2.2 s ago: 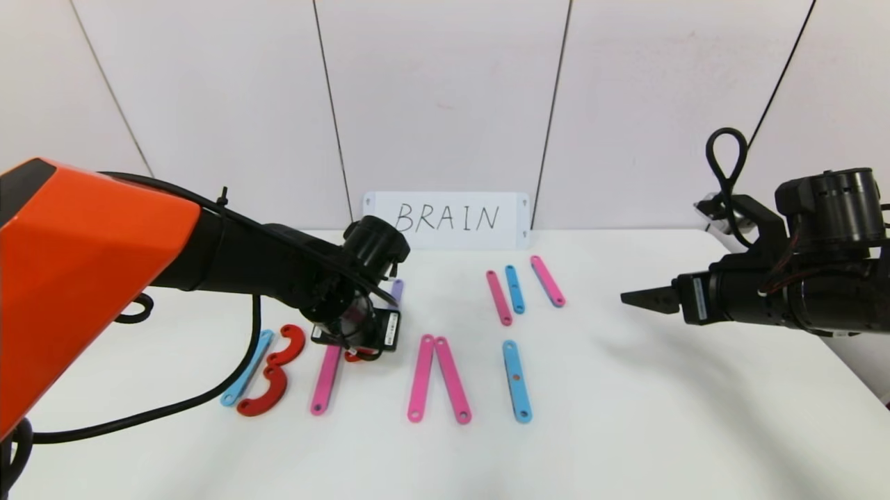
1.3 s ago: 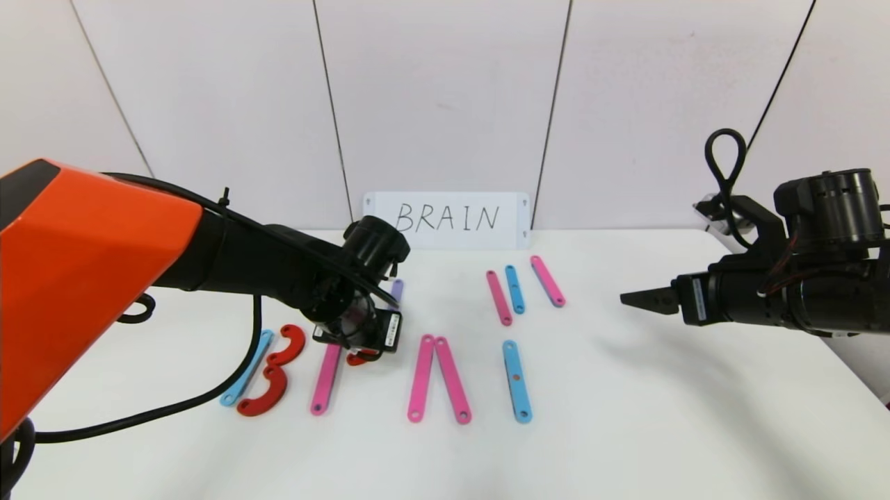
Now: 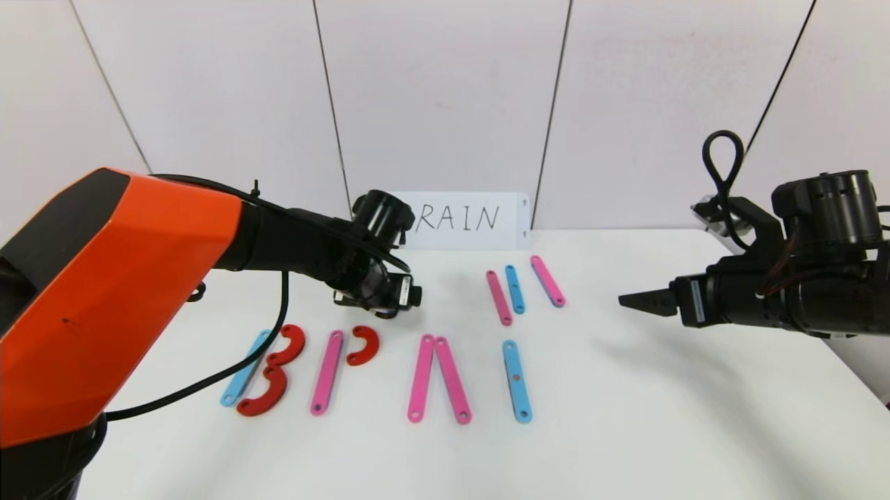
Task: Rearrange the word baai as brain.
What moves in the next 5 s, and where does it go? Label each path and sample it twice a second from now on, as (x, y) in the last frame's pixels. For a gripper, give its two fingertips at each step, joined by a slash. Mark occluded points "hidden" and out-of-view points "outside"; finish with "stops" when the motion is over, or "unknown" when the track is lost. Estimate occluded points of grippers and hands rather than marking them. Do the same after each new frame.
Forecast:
robot's left gripper: (360, 298)/(415, 302) (373, 300)/(406, 303) (386, 302)/(393, 303) (382, 296)/(389, 297) (361, 304)/(370, 303) (349, 349)/(359, 346) (342, 384)/(352, 381) (349, 402)/(359, 399) stops

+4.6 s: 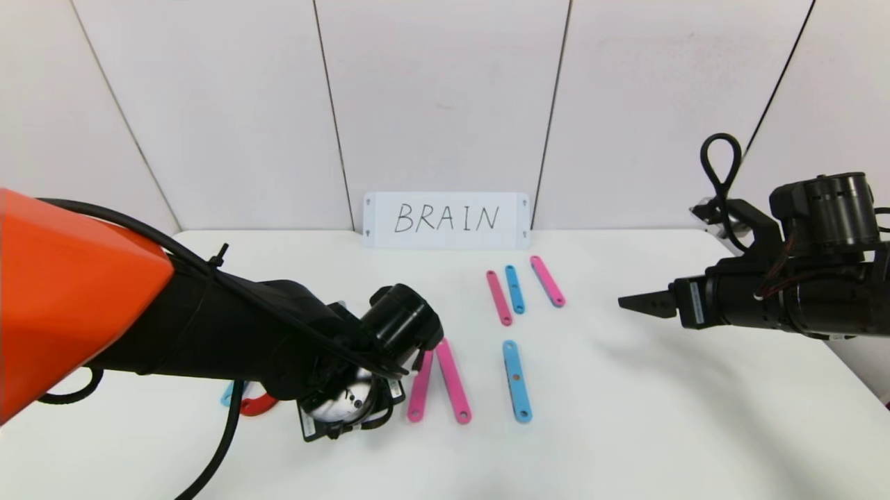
robot's left gripper: (353, 403)/(363, 399) (349, 406)/(365, 399) (328, 413)/(388, 389) (322, 417)/(393, 389) (310, 425)/(384, 399) (298, 425)/(372, 398) (287, 427)/(362, 398) stops

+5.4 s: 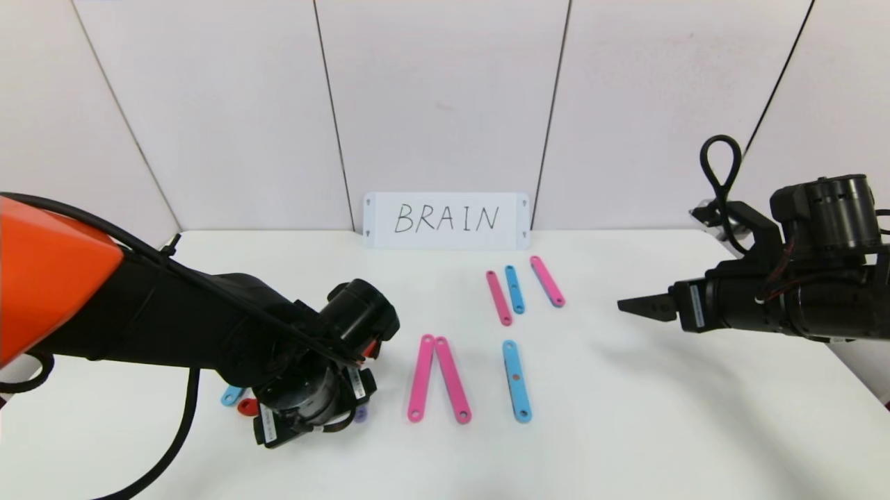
robot's left gripper: (287, 429)/(360, 396) (283, 423)/(356, 391) (280, 424)/(354, 391) (277, 423)/(352, 390) (282, 406)/(358, 379) (312, 366)/(381, 353) (326, 323)/(385, 339) (296, 284)/(354, 302) (275, 268)/(335, 285) stops
robot's right gripper: (625, 304)/(681, 295) (625, 303)/(680, 294) (624, 303)/(680, 294) (624, 303)/(679, 295) (624, 304)/(679, 295) (621, 305)/(676, 296) (619, 305)/(673, 295) (610, 300)/(664, 290) (556, 275)/(611, 263) (500, 282)/(552, 269) (477, 292)/(525, 279)

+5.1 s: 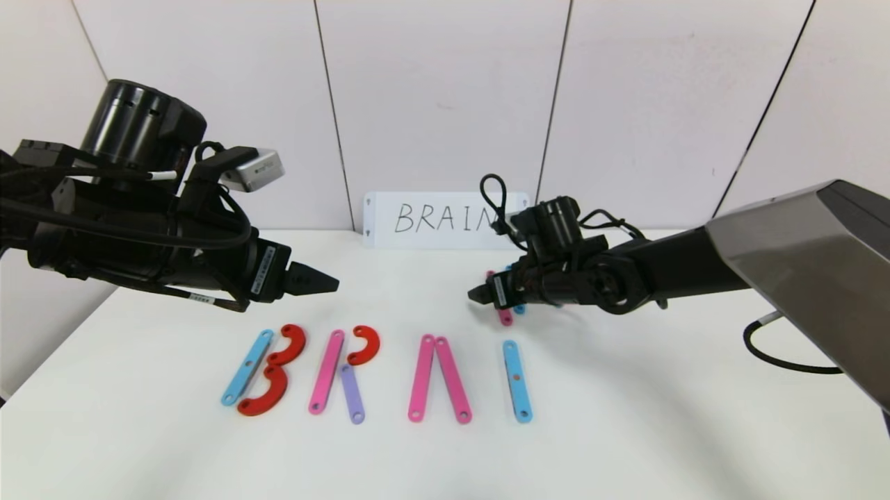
pink strip: (499, 297) (499, 297) (498, 297) (495, 298) (503, 296) (526, 288) (549, 280) (575, 322) (570, 353) (567, 365) (567, 369)
robot's left gripper: (272, 267)/(331, 285) (274, 269)/(333, 288) (278, 272)/(336, 291) (279, 273)/(338, 293) (281, 274)/(339, 294) (281, 274)/(339, 293) (278, 270)/(337, 290) (277, 270)/(336, 289) (282, 275)/(341, 296) (286, 277)/(344, 299) (289, 280)/(347, 303)
robot's right gripper: (475, 293)/(523, 280) (466, 299)/(512, 286) (463, 302)/(510, 289) (467, 302)/(507, 291) (484, 298)/(492, 296) (491, 290)/(498, 289) (539, 271)/(547, 271) (573, 315)/(582, 315) (568, 349)/(577, 349) (562, 355)/(571, 355) (551, 356)/(592, 358)

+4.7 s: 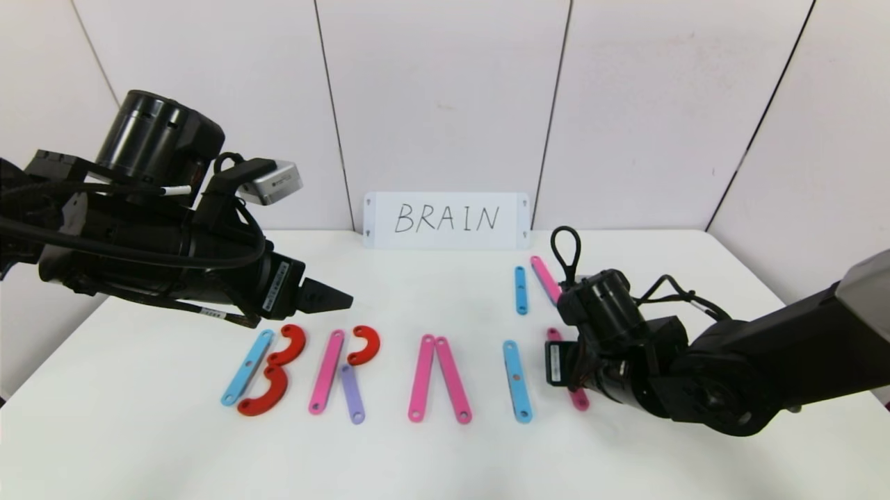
blue strip: (521, 290) (521, 290) (521, 290) (521, 290) (521, 290) hidden hidden (511, 292) (512, 290) (530, 291) (576, 316)
robot's right gripper: (560, 357)/(577, 357) (544, 354)/(603, 357) (536, 330)/(600, 329) (501, 284)/(559, 280) (483, 284)/(537, 280) (484, 289)/(536, 285) (488, 290)/(530, 288) (506, 290)/(514, 289) (509, 288)/(516, 287) (527, 288)/(534, 287) (576, 318)/(583, 315)

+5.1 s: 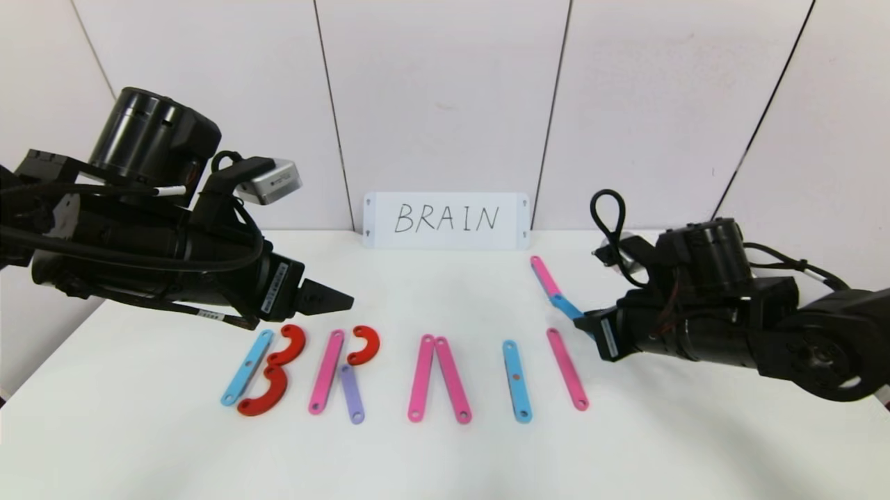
blue strip: (583, 319) (601, 340) (598, 353) (597, 354) (598, 361) stops
robot's right gripper: (583, 322)/(590, 319) (601, 341)/(608, 338) (596, 350)/(603, 347) (596, 354)/(602, 351) (591, 358)/(615, 349) (576, 351)/(625, 332) (557, 345)/(606, 324) (555, 342)/(604, 322) (556, 343)/(606, 323) (561, 340)/(611, 322) (540, 301)/(589, 286)

